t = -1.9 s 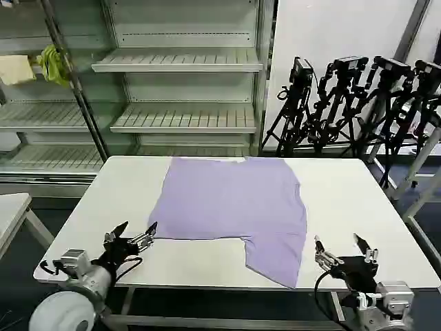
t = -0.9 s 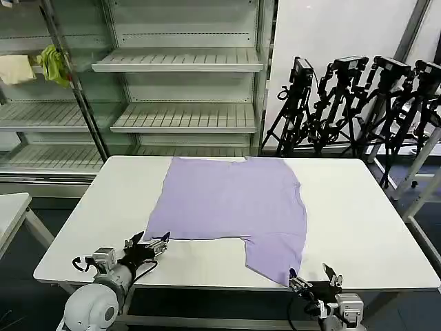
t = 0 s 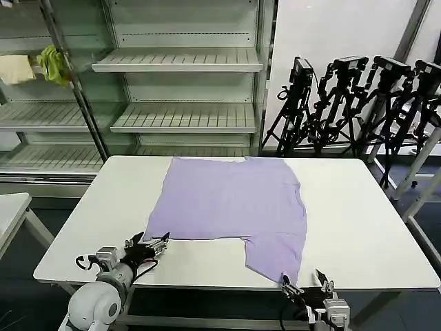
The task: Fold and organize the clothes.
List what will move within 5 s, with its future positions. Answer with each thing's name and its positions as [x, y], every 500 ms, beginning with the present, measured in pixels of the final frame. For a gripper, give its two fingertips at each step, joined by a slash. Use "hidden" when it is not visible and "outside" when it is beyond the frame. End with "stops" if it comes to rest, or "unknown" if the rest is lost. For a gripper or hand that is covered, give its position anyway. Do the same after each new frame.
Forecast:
lavender T-shirt: [234, 210] [235, 210] [235, 210] [236, 211] [236, 212] [234, 221] [233, 228] [231, 225] [230, 216] [229, 208] [230, 203]
robot's left gripper: [145, 230]/[167, 230] [146, 230]/[166, 230] [152, 230]/[160, 231] [155, 232]/[156, 232] [155, 235]/[155, 235] [148, 249]/[148, 249] [143, 261]/[143, 261] [143, 255]/[144, 255] [142, 237]/[142, 237] [142, 218]/[142, 219] [143, 210]/[144, 210]
robot's right gripper: [285, 268]/[312, 265] [284, 268]/[307, 265] [294, 269]/[295, 269] [295, 270]/[295, 270] [299, 272]/[299, 272] [306, 280]/[306, 280] [307, 285]/[307, 285] [304, 261]/[304, 261] [303, 232]/[303, 232] [308, 214]/[308, 214] [312, 192]/[312, 192]

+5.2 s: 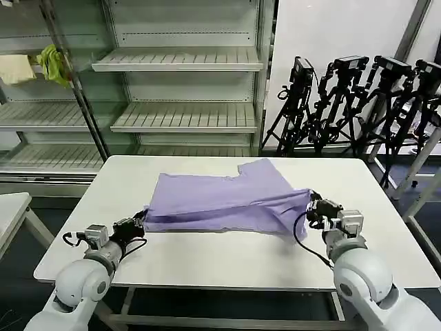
robot's left gripper: [146, 208]/[146, 208] [150, 208]/[151, 208] [149, 210]/[154, 210] [137, 207]/[160, 209] [123, 206]/[146, 207] [130, 213]/[154, 214] [137, 219]/[160, 220] [142, 222]/[165, 223] [149, 224]/[162, 224] [153, 225]/[154, 225] [153, 225]/[153, 225]
robot's right gripper: [312, 185]/[312, 185] [307, 191]/[307, 191] [302, 199]/[302, 199] [292, 202]/[317, 197] [297, 213]/[322, 207] [294, 231]/[319, 225] [290, 234]/[315, 227] [288, 236]/[312, 230] [295, 235]/[308, 232] [302, 235]/[302, 235] [301, 235]/[301, 235]

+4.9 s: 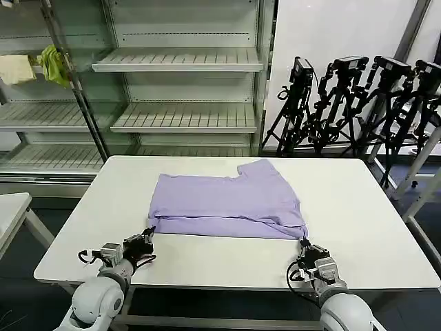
lavender T-shirt: [229, 204] [229, 207] [226, 217] [224, 230] [223, 237] [223, 239] [223, 240] [221, 242] [217, 241] stops
robot's left gripper: [153, 225]/[153, 225] [150, 230]/[150, 230] [143, 245]/[143, 245] [138, 264]/[138, 264] [137, 280]/[137, 280] [123, 281]/[150, 284] [117, 283]/[144, 285] [107, 280]/[135, 283] [100, 270]/[128, 271] [103, 269]/[131, 271] [101, 263]/[128, 262]
robot's right gripper: [302, 235]/[302, 235] [304, 240]/[304, 240] [308, 251]/[308, 251] [311, 265]/[311, 265] [312, 273]/[312, 273] [300, 282]/[325, 269] [300, 279]/[326, 267] [298, 277]/[324, 265] stops

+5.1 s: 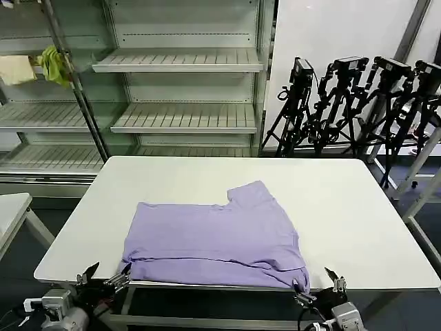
robot's left gripper: [101, 261]/[129, 260] [100, 233]/[128, 232] [111, 207]/[135, 206] [121, 201]/[143, 200] [129, 203]/[150, 202] [135, 205]/[156, 204] [140, 204]/[152, 204] [146, 204]/[146, 204] [146, 204]/[146, 204] [144, 201]/[144, 201] [141, 202]/[141, 202]
robot's right gripper: [297, 275]/[322, 265] [294, 235]/[319, 228] [287, 193]/[310, 189] [268, 185]/[289, 182] [260, 191]/[281, 188] [260, 196]/[278, 194] [267, 197]/[268, 196] [268, 199]/[268, 199] [267, 199]/[267, 199] [271, 193]/[271, 193] [274, 187]/[274, 187]

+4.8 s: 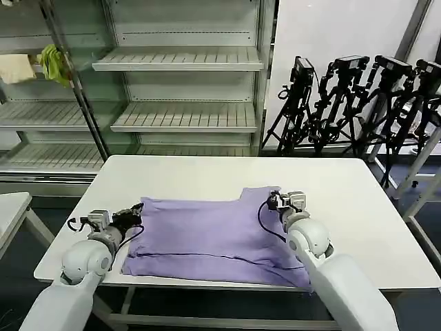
robot's left gripper: [142, 201]/[142, 201] [139, 203]/[139, 203] [133, 204]/[155, 204] [144, 199]/[164, 200] [146, 195]/[166, 196] [151, 196]/[162, 197] [155, 198]/[157, 198] [154, 197]/[154, 197] [148, 196]/[148, 196] [142, 198]/[142, 198] [138, 203]/[138, 203]
robot's right gripper: [273, 188]/[273, 188] [277, 187]/[277, 187] [276, 190]/[276, 190] [273, 193]/[273, 193] [271, 193]/[271, 193] [270, 193]/[270, 193] [270, 193]/[270, 193] [271, 193]/[271, 193] [274, 190]/[274, 190] [279, 190]/[279, 190] [283, 200]/[283, 200]

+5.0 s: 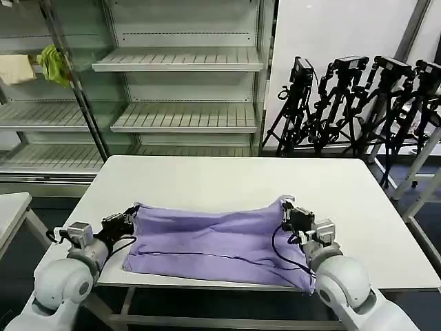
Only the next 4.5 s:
lavender T-shirt: [218, 246] [218, 253] [218, 256] [220, 257] [222, 258] stops
robot's left gripper: [138, 203]/[138, 203] [136, 217]/[136, 217] [132, 227]/[133, 227] [134, 234]/[134, 234] [121, 240]/[145, 243] [109, 236]/[135, 239] [107, 236]/[133, 236] [121, 245]/[145, 243] [133, 250]/[149, 248] [142, 251]/[143, 251]
robot's right gripper: [283, 200]/[283, 200] [280, 214]/[280, 214] [284, 220]/[284, 220] [285, 232]/[285, 232] [278, 249]/[301, 237] [288, 247]/[312, 235] [296, 214]/[325, 203] [300, 194]/[332, 184] [300, 189]/[333, 179] [299, 188]/[333, 178]

